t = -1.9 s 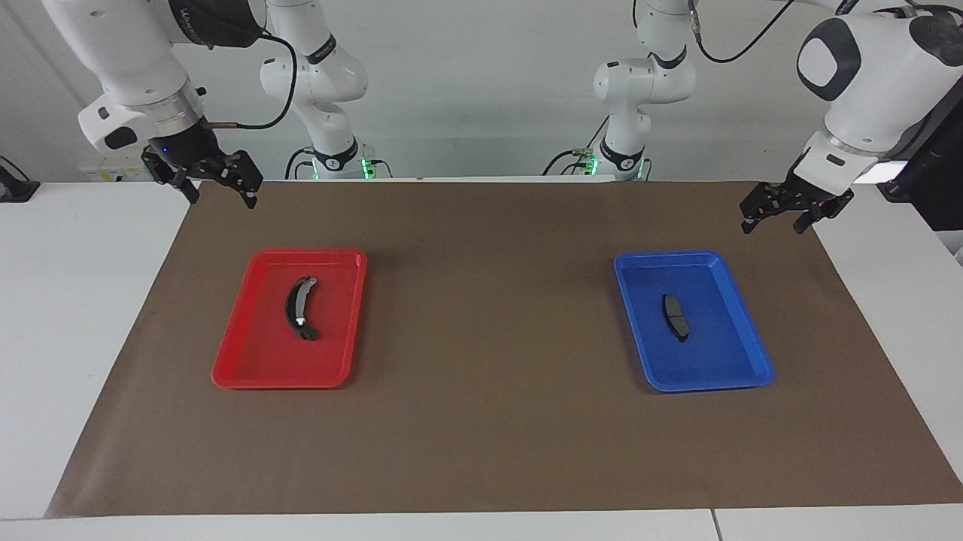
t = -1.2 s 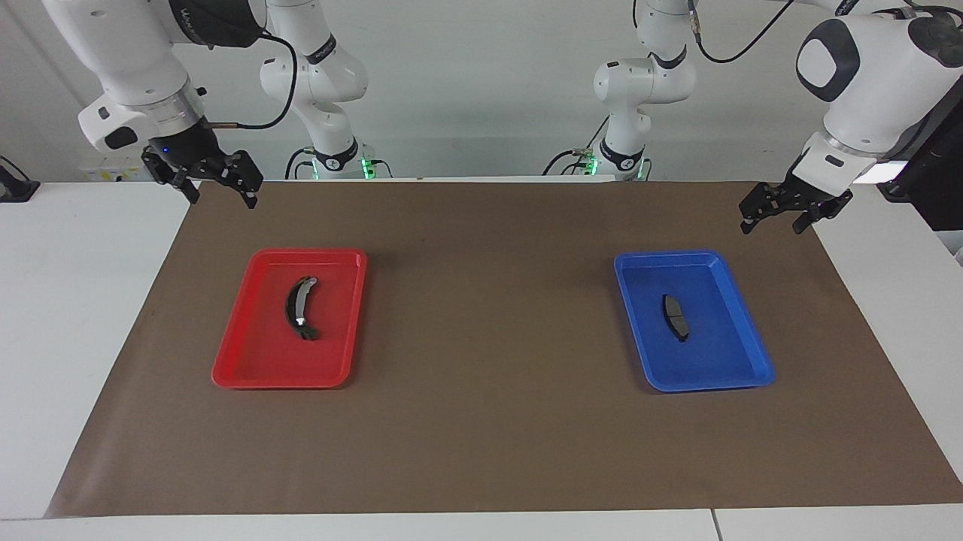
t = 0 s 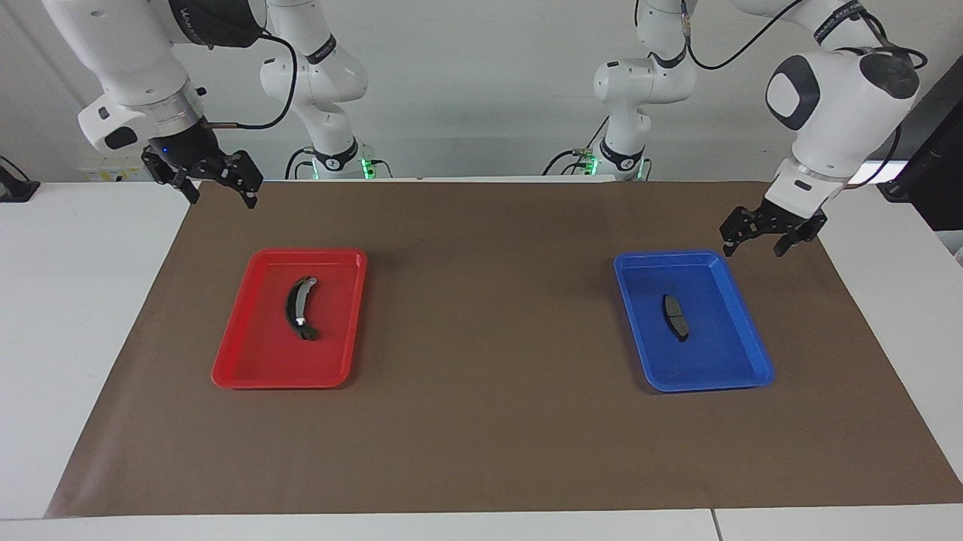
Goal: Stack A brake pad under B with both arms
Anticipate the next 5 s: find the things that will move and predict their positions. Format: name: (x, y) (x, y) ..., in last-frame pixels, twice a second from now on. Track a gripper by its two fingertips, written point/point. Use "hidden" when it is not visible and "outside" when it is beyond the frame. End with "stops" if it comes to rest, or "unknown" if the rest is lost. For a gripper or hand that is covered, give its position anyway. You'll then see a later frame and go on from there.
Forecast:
small dark brake pad: (676, 317) (676, 317) (676, 317) (677, 318) (679, 315) (652, 308) (569, 299) (498, 304) (480, 311) stops
curved grey brake shoe: (301, 308) (301, 308) (301, 308) (301, 308) (301, 308) (301, 308) (301, 308) (297, 309) (291, 308) (329, 302) (409, 296)
robot's left gripper: (733, 252)/(780, 251) (681, 295)/(724, 293) (670, 315)/(709, 312) (664, 311)/(694, 309) (671, 310)/(687, 308) (651, 298)/(667, 297) (560, 289)/(577, 290) (482, 295)/(498, 295) (468, 305)/(498, 306) (534, 304)/(576, 305) (626, 287)/(672, 289)
robot's right gripper: (196, 199)/(250, 204) (195, 199)/(249, 204) (198, 208)/(250, 214) (241, 271)/(288, 271) (269, 307)/(311, 304) (275, 311)/(315, 307) (288, 312)/(307, 310) (286, 313)/(305, 311) (279, 314)/(298, 312) (304, 304)/(325, 302) (404, 294)/(423, 294)

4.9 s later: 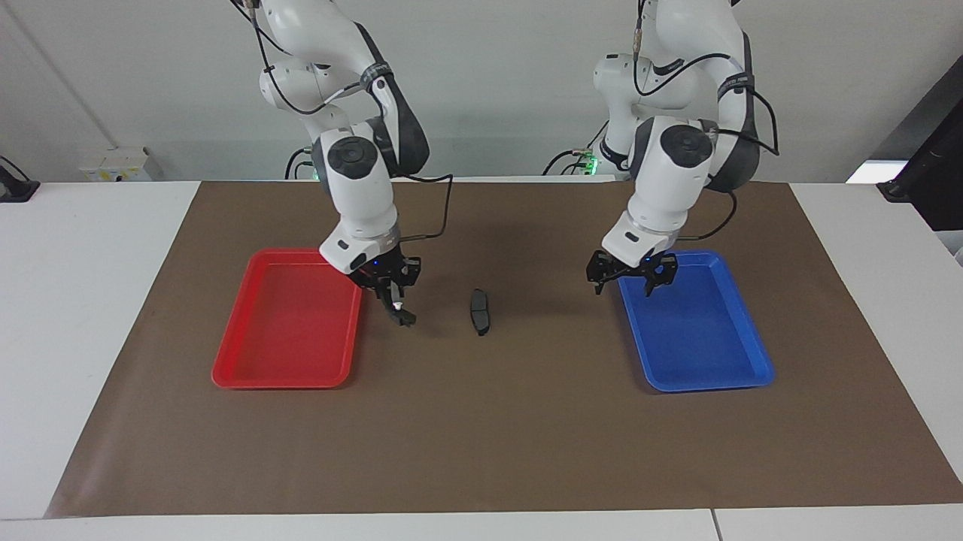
curved grey brake shoe: (396, 295) (445, 302) (477, 308) stops
robot's left gripper: (603, 292)/(648, 293) (682, 269)/(729, 270) (727, 243)/(776, 242) (750, 225)/(801, 224) (758, 218)/(809, 217) (768, 217)/(818, 215) stops
robot's right gripper: (381, 295)/(401, 294) (454, 303)/(473, 303) (461, 309)/(479, 309) (460, 314)/(479, 313) (460, 314)/(478, 312) (460, 313)/(478, 312) (454, 313)/(487, 311) (424, 312)/(467, 312) (295, 287)/(343, 293) (214, 231)/(262, 239) (181, 199)/(234, 206)

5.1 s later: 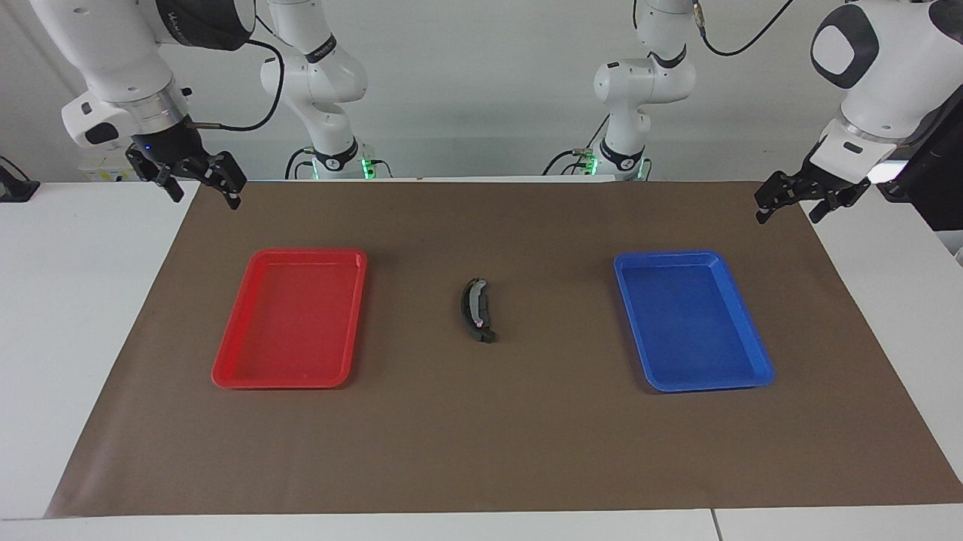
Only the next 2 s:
robot's right gripper: (180, 198)/(233, 205) (194, 204)/(249, 209) (202, 202)/(256, 207) stops

